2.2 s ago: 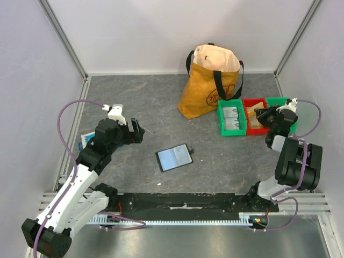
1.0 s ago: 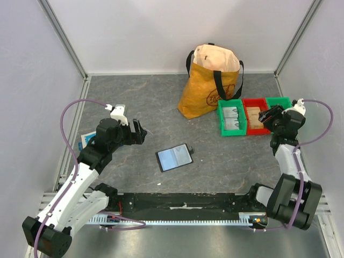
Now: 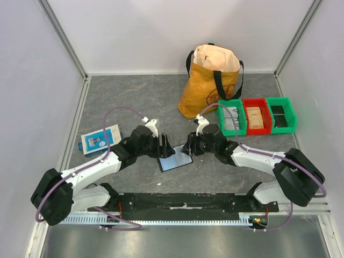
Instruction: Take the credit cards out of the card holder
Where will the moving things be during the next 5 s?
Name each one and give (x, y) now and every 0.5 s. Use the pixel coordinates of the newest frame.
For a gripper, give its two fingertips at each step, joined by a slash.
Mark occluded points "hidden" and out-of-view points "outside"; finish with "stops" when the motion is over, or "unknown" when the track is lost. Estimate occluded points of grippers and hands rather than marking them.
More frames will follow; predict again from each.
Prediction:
black card holder with clear sleeves: (174, 157) (174, 157) (177, 157) (178, 157) (178, 157) (178, 157) (178, 157) (178, 157) (178, 157) (178, 157) (183, 149)
white credit card with black stripe: hidden hidden hidden hidden (175, 157) (175, 157) (175, 157) (176, 157) (179, 156) (177, 156) (185, 147)
robot's left gripper: (164, 151)/(174, 152) (162, 159)/(168, 159) (164, 158)/(168, 159) (163, 161)/(167, 161) (161, 159)/(165, 159) (166, 159)/(169, 159) (167, 161)/(167, 161) (167, 161)/(167, 161) (167, 161)/(167, 161) (167, 161)/(167, 161) (162, 159)/(166, 159)
robot's right gripper: (181, 150)/(188, 148) (183, 156)/(189, 154) (184, 155)/(186, 155) (171, 157)/(174, 155) (175, 156)/(179, 154) (175, 149)/(178, 148) (175, 155)/(177, 155) (178, 156)/(178, 156) (179, 154)/(181, 154) (178, 155)/(178, 155) (186, 144)/(186, 144)

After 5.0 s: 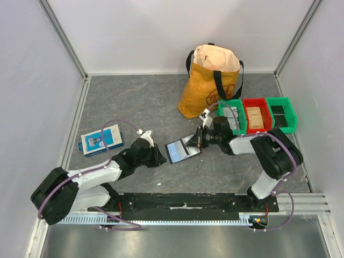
black card holder with clear sleeves: (183, 149) (186, 147) (188, 154) (188, 154) (188, 154) (189, 153) (190, 150) stops
white credit card with black stripe: (185, 147) (188, 146) (190, 153) (190, 153) (192, 152) (194, 147) (195, 139) (194, 137) (195, 138) (190, 135) (178, 129)
robot's left gripper: (164, 160)/(166, 160) (164, 149)/(172, 152) (180, 151)/(182, 152) (181, 156)/(181, 156) (181, 156)/(181, 156) (178, 155)/(178, 155) (176, 141)/(187, 150) (187, 143)/(194, 155) (197, 139)/(200, 143) (196, 138)/(196, 138) (177, 128)/(177, 128)
robot's right gripper: (185, 145)/(185, 145) (188, 143)/(188, 143) (192, 151)/(192, 151) (191, 150)/(194, 150) (190, 151)/(191, 151) (196, 145)/(196, 145) (198, 137)/(198, 137) (199, 135)/(199, 135) (198, 136)/(198, 136) (199, 130)/(203, 131) (203, 130)/(206, 130)

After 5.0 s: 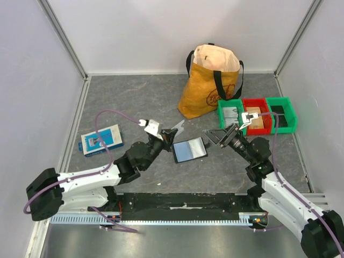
white credit card with black stripe: (177, 128) (183, 133) (187, 132) (197, 125) (216, 118) (231, 114) stops
robot's left gripper: (177, 128)/(177, 128) (181, 131)/(181, 131) (184, 131)/(184, 131) (180, 132)/(182, 131) (157, 125)/(167, 123) (131, 131)/(144, 128) (129, 133)/(142, 130) (128, 132)/(142, 129) (124, 130)/(138, 128) (88, 136)/(105, 133) (93, 139)/(110, 135)
robot's right gripper: (202, 130)/(206, 130) (189, 140)/(191, 138) (189, 136)/(189, 136) (199, 128)/(199, 128) (226, 117)/(226, 117) (238, 115)/(238, 115) (229, 112)/(229, 112) (231, 112)/(236, 115) (243, 112)/(259, 117) (267, 121)/(289, 126) (267, 131)/(289, 136)

